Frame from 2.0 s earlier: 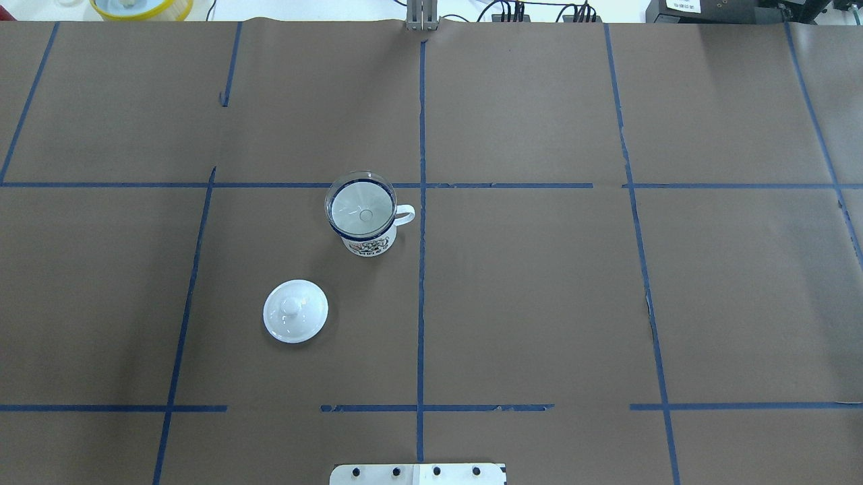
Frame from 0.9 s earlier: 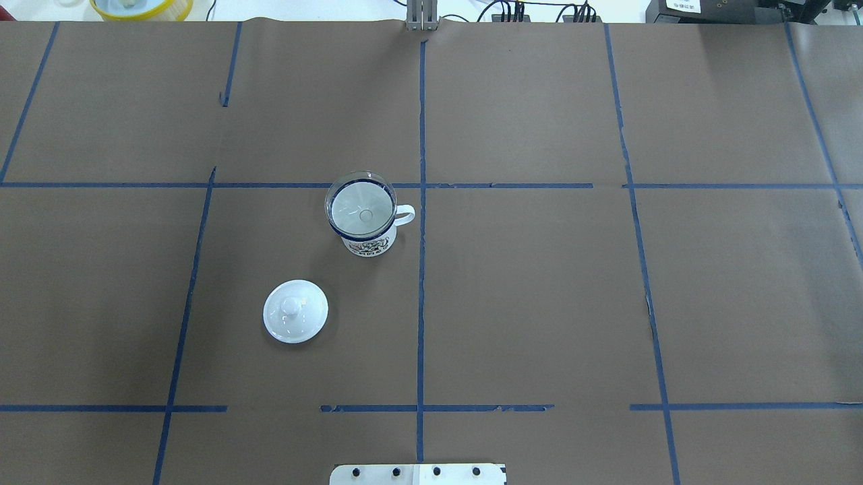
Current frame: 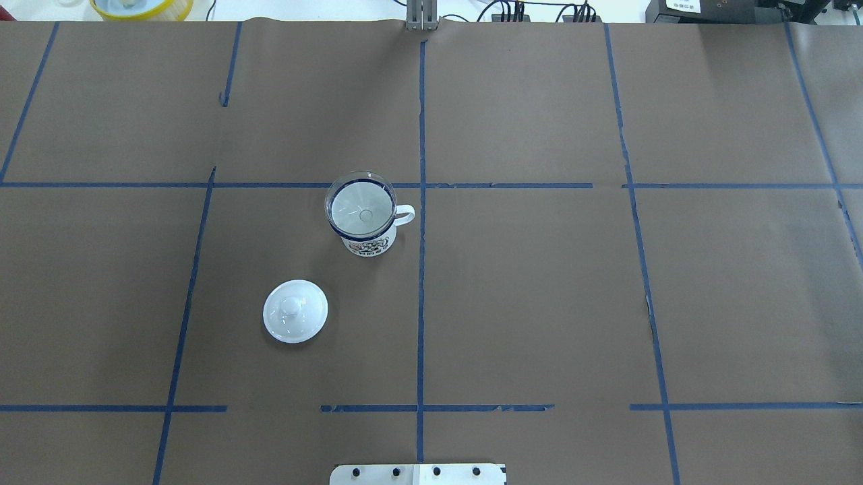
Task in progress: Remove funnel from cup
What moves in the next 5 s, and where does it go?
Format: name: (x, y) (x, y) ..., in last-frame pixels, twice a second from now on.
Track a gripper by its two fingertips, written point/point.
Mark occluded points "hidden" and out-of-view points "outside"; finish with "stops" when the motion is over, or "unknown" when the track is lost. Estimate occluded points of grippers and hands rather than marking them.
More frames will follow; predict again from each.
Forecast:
clear glass funnel: (361, 207) (361, 207) (361, 207) (361, 207) (361, 207) (361, 206) (360, 203) (352, 173) (348, 96) (342, 60) (328, 81)
robot's left gripper: outside (154, 50)/(210, 51) (320, 113)/(376, 98) (362, 171)/(414, 157) (366, 196)/(414, 184) (383, 196)/(397, 193) (386, 195)/(389, 194) (384, 162)/(387, 161) (376, 65)/(378, 63) (354, 22)/(355, 20) (320, 51)/(320, 49)

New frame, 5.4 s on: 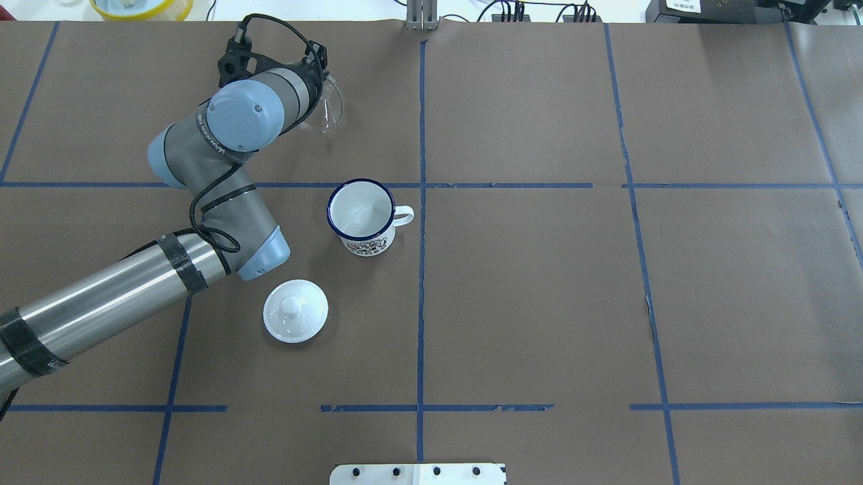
robot's left gripper: (321, 76)/(321, 74) (321, 88)/(322, 85) (321, 94)/(333, 68) (294, 116)/(335, 82) (236, 171)/(294, 152) (261, 263)/(315, 247) (266, 300)/(318, 288) (271, 304)/(313, 294) (275, 304)/(306, 297) stops

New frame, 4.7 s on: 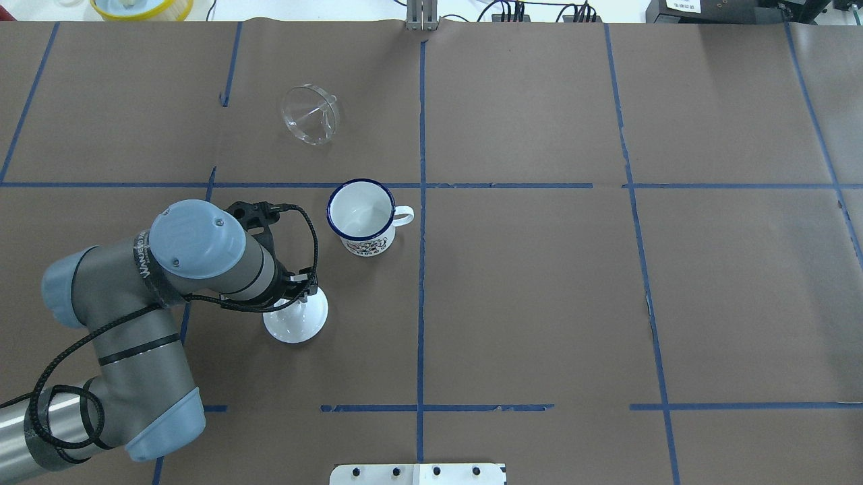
white lid with knob: (295, 311) (294, 311) (287, 311) (303, 264) (324, 228) (347, 192) (354, 190) (355, 192) (355, 196) (357, 201) (361, 208)
robot's left gripper: (273, 305)/(303, 298) (279, 306)/(299, 301) (273, 303)/(294, 298) (284, 260)/(307, 254) (316, 199)/(338, 191) (334, 182)/(355, 174) (340, 181)/(360, 173) (341, 184)/(360, 176) (341, 188)/(361, 181) (343, 193)/(362, 186) (348, 199)/(367, 192)

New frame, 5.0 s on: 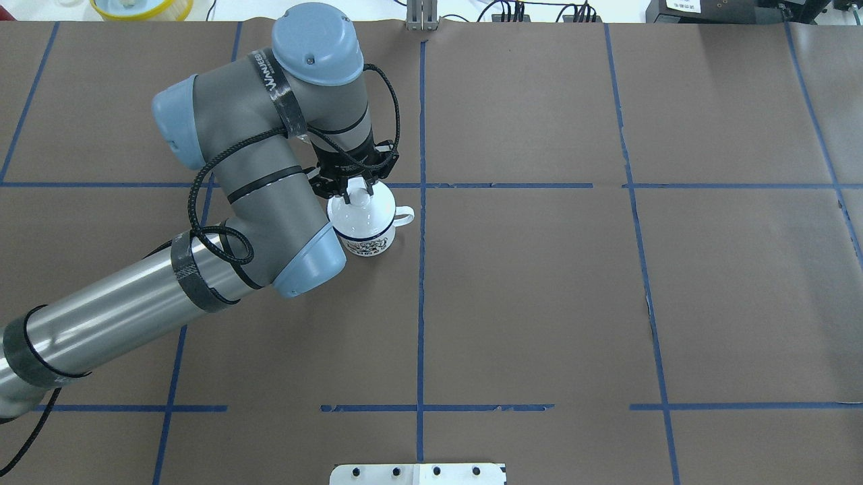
robot's left gripper: (347, 199)/(367, 192) (342, 203)/(362, 196) (333, 205)/(368, 192) (278, 175)/(337, 162) (48, 88)/(111, 103) outside outside outside outside stops

